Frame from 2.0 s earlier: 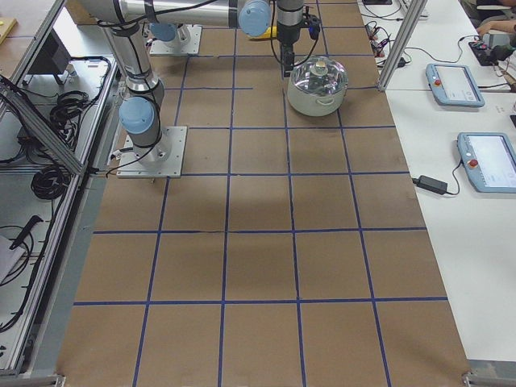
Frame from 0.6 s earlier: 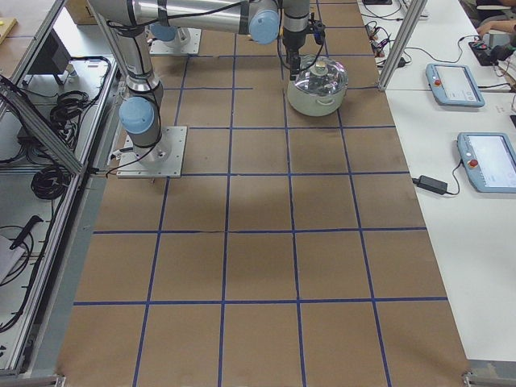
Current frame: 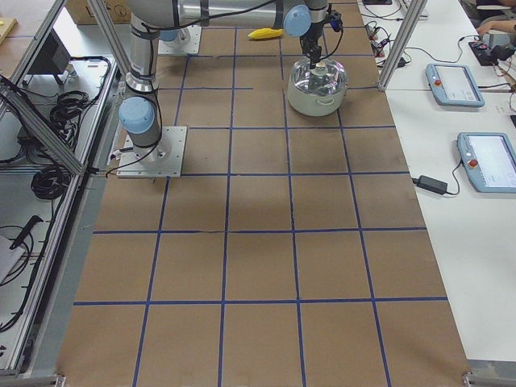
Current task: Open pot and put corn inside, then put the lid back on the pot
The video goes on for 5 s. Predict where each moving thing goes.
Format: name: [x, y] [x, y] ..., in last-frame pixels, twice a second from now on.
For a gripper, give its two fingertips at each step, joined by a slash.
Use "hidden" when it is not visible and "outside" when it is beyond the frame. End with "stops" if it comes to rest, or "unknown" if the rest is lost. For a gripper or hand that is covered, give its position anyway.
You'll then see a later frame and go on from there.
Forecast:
glass pot lid: [318, 75] [318, 75] [318, 75] [318, 75] [319, 75] [320, 74] [324, 68] [329, 64] [334, 80] [338, 95] [337, 97]
robot's left gripper: outside outside outside outside/[285, 8] [276, 11]/[282, 20] [273, 19]/[280, 29] [272, 25]/[277, 36] [274, 24]/[278, 34] [276, 28]/[279, 33] [279, 24]/[281, 27] [283, 13]/[285, 15]
robot's right gripper: [305, 55]/[311, 69] [320, 57]/[327, 70] [320, 61]/[327, 74] [318, 61]/[326, 74] [318, 63]/[325, 74] [318, 66]/[322, 74] [319, 62]/[324, 70] [330, 51]/[335, 58] [339, 64]/[345, 73] [339, 77]/[343, 88] [338, 79]/[342, 90]

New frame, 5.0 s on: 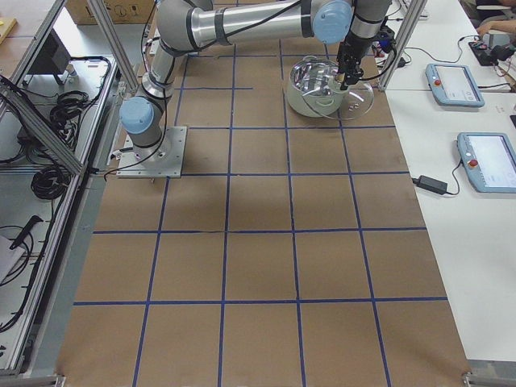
yellow corn cob: hidden hidden [289, 37] [300, 44] [311, 55] [314, 68] [318, 81] stops
robot's left gripper: [283, 13]/[285, 15] [288, 13]/[290, 16] [297, 22]/[299, 24] [316, 35]/[319, 36] [324, 44]/[326, 46] [326, 49]/[330, 51] [323, 42]/[335, 49] [324, 21]/[333, 28] outside outside outside

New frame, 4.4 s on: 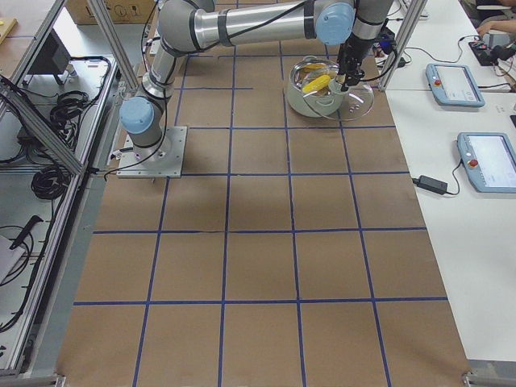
glass pot lid: [337, 97] [340, 97] [343, 97] [345, 97] [344, 97] [345, 97] [344, 91] [342, 79] [337, 70] [325, 66] [321, 67]
robot's right gripper: [339, 81]/[343, 91] [339, 80]/[343, 90] [345, 80]/[350, 90] [345, 82]/[350, 92] [344, 81]/[349, 91] [345, 81]/[350, 91] [344, 81]/[349, 91] [344, 75]/[349, 84] [336, 56]/[340, 63] [326, 55]/[329, 62] [321, 58]/[324, 66]

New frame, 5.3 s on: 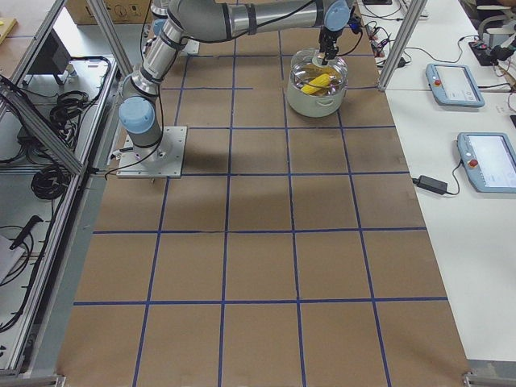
robot's right gripper: [320, 58]/[323, 65] [320, 59]/[323, 67] [320, 59]/[323, 67] [321, 61]/[324, 69] [320, 63]/[323, 71] [319, 64]/[322, 72] [319, 64]/[322, 72] [319, 59]/[325, 74] [333, 60]/[339, 76] [319, 55]/[325, 71] [291, 52]/[296, 69]

